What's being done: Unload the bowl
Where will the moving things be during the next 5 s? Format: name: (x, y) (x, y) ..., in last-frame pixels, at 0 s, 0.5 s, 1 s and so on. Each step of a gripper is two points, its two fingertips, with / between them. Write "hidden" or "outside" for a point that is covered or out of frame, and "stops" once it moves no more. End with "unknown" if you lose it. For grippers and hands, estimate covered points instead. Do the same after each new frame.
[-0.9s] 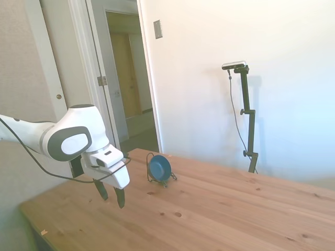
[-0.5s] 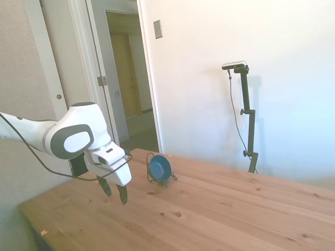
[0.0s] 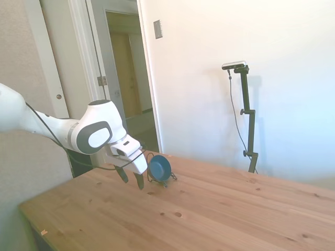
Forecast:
blue bowl: (160, 168) (160, 168) (160, 168) (160, 168) (160, 168) (160, 168) (160, 168) (160, 168) (162, 166) (160, 160) (155, 166)
gripper: (141, 188)/(127, 182) (159, 170)/(145, 166) (160, 167)/(144, 165) (158, 166)/(141, 164) (156, 165)/(139, 162) (157, 168)/(140, 166) (154, 168)/(140, 166) (152, 168)/(146, 167) (150, 165)/(149, 165) (150, 158)/(150, 158) (138, 163)/(138, 163)

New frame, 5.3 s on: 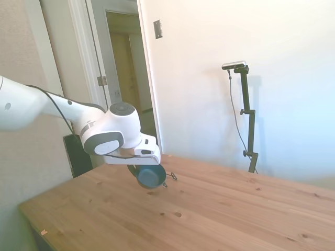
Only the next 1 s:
blue bowl: (151, 175) (153, 191) (152, 204)
gripper: (137, 176)/(137, 176) (138, 195)/(138, 195) (137, 209)/(137, 209)

